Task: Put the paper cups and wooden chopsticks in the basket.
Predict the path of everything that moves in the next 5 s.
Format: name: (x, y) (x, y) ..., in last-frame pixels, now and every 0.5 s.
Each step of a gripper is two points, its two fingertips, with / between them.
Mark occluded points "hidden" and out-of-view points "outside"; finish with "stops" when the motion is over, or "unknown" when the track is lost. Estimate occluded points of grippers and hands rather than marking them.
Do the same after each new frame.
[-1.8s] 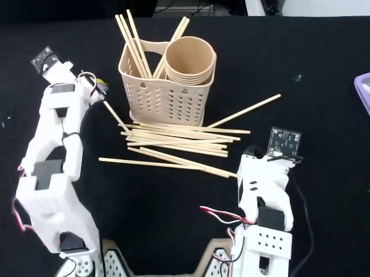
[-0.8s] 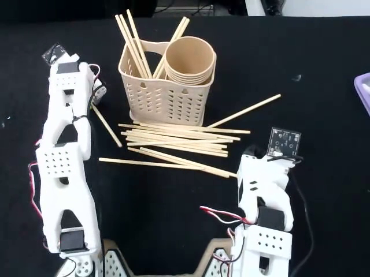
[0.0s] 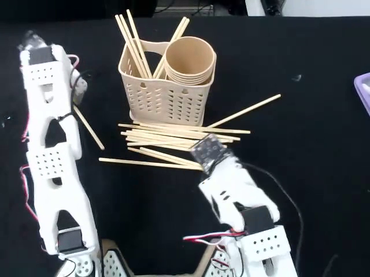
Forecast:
wooden chopstick: (77, 111) (55, 77) (50, 65) (50, 65) (50, 65) (71, 50) (99, 34) (116, 33) (133, 32) (139, 35) (147, 44)
wooden chopstick: (151, 164) (151, 164) (151, 164) (151, 168) (157, 163) (161, 162) stops
left gripper: (72, 106)/(76, 103) (42, 61)/(47, 58) (31, 39)/(38, 35) (32, 38)/(40, 32) (32, 38)/(40, 31) (56, 23)/(65, 18) (88, 7)/(97, 3) (107, 4)/(116, 2) (126, 1)/(135, 1) (133, 3)/(145, 2) (125, 16)/(147, 13)
right gripper: (205, 175)/(217, 165) (195, 188)/(207, 176) (180, 182)/(193, 167) (174, 179)/(186, 163) (179, 174)/(190, 158) (183, 171)/(193, 157) stops

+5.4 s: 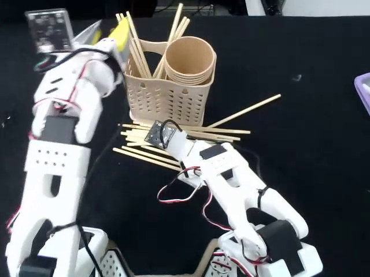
wooden chopstick: (167, 52) (168, 53) (168, 53) (168, 53) (168, 53) (168, 53) (168, 53) (168, 53) (168, 53) (159, 53) (159, 53)
wooden chopstick: (172, 163) (172, 163) (168, 167) (160, 157) (151, 115) (142, 73) (140, 60) (139, 55) (139, 49) (141, 58) (141, 58)
wooden chopstick: (190, 161) (188, 161) (179, 167) (166, 159) (157, 116) (148, 74) (145, 61) (143, 55) (142, 49) (157, 58) (157, 58)
wooden chopstick: (162, 164) (162, 164) (164, 168) (167, 173) (170, 174) (172, 175) stops
left gripper: (101, 20)/(126, 17) (81, 92)/(97, 92) (85, 122)/(99, 121) (78, 127)/(92, 125) (62, 131)/(76, 124) (46, 136)/(61, 124) (58, 136)/(75, 126) (77, 134)/(96, 128) (96, 132)/(118, 131) (96, 133)/(119, 133) (91, 128)/(115, 128)
right gripper: (184, 171)/(194, 158) (178, 172)/(187, 159) (174, 175)/(180, 165) (169, 163)/(174, 157) (157, 118)/(163, 113) (145, 74)/(152, 69) (140, 55)/(150, 50) (137, 44)/(150, 37) (134, 32)/(149, 24) (140, 23)/(157, 15) (238, 88)/(258, 83)

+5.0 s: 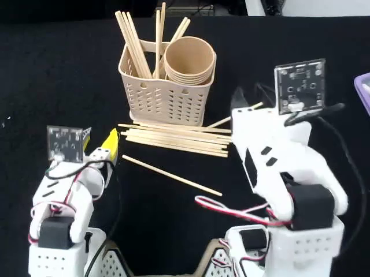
beige plastic basket: (166, 87) (166, 87) (166, 87) (166, 87) (166, 87) (166, 88) (164, 89) (160, 92) (154, 96) stops
stack of brown paper cups: (189, 62) (189, 62) (189, 62) (189, 62) (189, 62) (189, 62) (186, 65) (181, 69) (172, 77) stops
wooden chopstick: (159, 53) (159, 53) (159, 53) (159, 53) (159, 53) (159, 53) (157, 54) (152, 57) (138, 62) stops
wooden chopstick: (141, 58) (141, 58) (141, 58) (141, 58) (141, 58) (141, 58) (139, 60) (135, 61) stops
wooden chopstick: (157, 58) (157, 58) (157, 58) (157, 58) (157, 58) (157, 58) (155, 59) (150, 62) (136, 63) stops
wooden chopstick: (239, 113) (239, 113) (239, 113) (239, 113) (241, 119) (242, 124) (242, 126) (242, 127) (242, 127) (242, 134) (243, 151)
pile of wooden chopsticks: (180, 137) (180, 137) (180, 137) (180, 137) (180, 138) (180, 139) (178, 144) (174, 151) (173, 158) stops
left gripper: (91, 128)/(115, 128) (102, 137)/(122, 139) (102, 136)/(123, 137) stops
right gripper: (238, 88)/(258, 83) (235, 109)/(254, 106) (233, 110)/(253, 111) (223, 118)/(243, 114) (223, 121)/(243, 118) (223, 124)/(243, 122) (221, 135)/(241, 131) (220, 145)/(239, 138) (223, 128)/(243, 123) (227, 131)/(247, 128) (234, 146)/(253, 144)

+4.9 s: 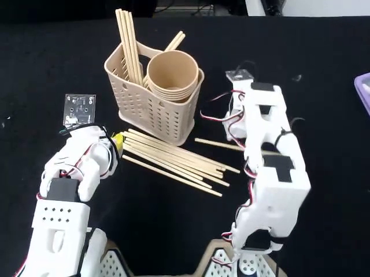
stack of brown paper cups: (172, 77) (172, 77) (172, 77) (172, 77) (173, 75) (173, 72) (175, 69) (176, 70) (176, 70) (176, 70) (174, 66)
wooden chopstick: (243, 148) (242, 166) stops
left gripper: (102, 134)/(121, 135) (99, 132)/(119, 133) (60, 104)/(80, 97) (64, 89)/(80, 81) (84, 95)/(99, 85) (95, 101)/(109, 89) (101, 101)/(115, 90) (95, 102)/(109, 92) (70, 90)/(85, 79) (86, 88)/(98, 76) (105, 104)/(117, 93)
right gripper: (235, 144)/(254, 143) (227, 156)/(246, 150) (230, 126)/(251, 125) (225, 112)/(243, 113) (202, 109)/(219, 109) (194, 103)/(211, 103) (199, 100)/(215, 101) (209, 94)/(224, 96) (211, 115)/(228, 112) (191, 113)/(207, 111) (190, 108)/(207, 106)

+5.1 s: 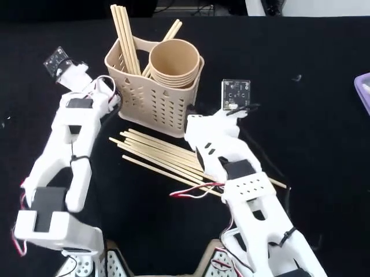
beige plastic basket: (154, 89) (155, 91) (155, 91) (155, 91) (158, 91) (169, 92) (169, 93) stops
stack of brown paper cups: (174, 65) (175, 69) (175, 69) (175, 69) (178, 69) (193, 68) (191, 70) (190, 67) stops
wooden chopstick: (135, 57) (136, 59) (136, 59) (136, 59) (138, 59) (147, 61) (144, 64) (140, 69) stops
wooden chopstick: (131, 57) (132, 58) (132, 58) (132, 58) (135, 59) (144, 61) (141, 64) (138, 69) stops
wooden chopstick: (134, 59) (135, 61) (135, 61) (135, 61) (137, 61) (146, 63) (143, 66) (139, 70) stops
left gripper: (108, 106)/(119, 95) (94, 103)/(108, 93) (90, 36)/(106, 39) (102, 45)/(117, 43) (113, 56)/(128, 52) (124, 66)/(136, 64) (124, 70)/(134, 68) (120, 74)/(132, 72) (98, 36)/(116, 34) (75, 30)/(94, 32) (81, 81)/(99, 82)
right gripper: (190, 107)/(206, 106) (213, 103)/(228, 105) (216, 114)/(231, 115) (216, 117)/(231, 118) (214, 118)/(230, 119) (209, 117)/(225, 117) (210, 109)/(225, 110) (212, 102)/(228, 102) (219, 124)/(235, 120) (217, 153)/(233, 147) (214, 166)/(229, 157)

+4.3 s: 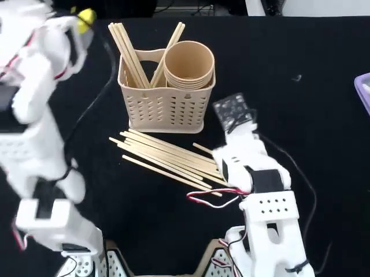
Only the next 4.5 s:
pile of wooden chopsticks: (173, 158) (172, 157) (172, 157) (174, 159) (176, 160) (176, 160) (176, 160) (172, 165) stops
left gripper: (73, 9)/(92, 12) (79, 60)/(97, 62) (85, 111)/(102, 113) (89, 135)/(105, 136) stops
right gripper: (218, 148)/(235, 143) (215, 161)/(231, 153) (213, 173)/(227, 163) (227, 185)/(238, 172) (231, 188)/(242, 174) (215, 184)/(226, 170) (205, 181)/(217, 168) (208, 187)/(215, 178) (206, 193)/(216, 180) (195, 192)/(205, 178)

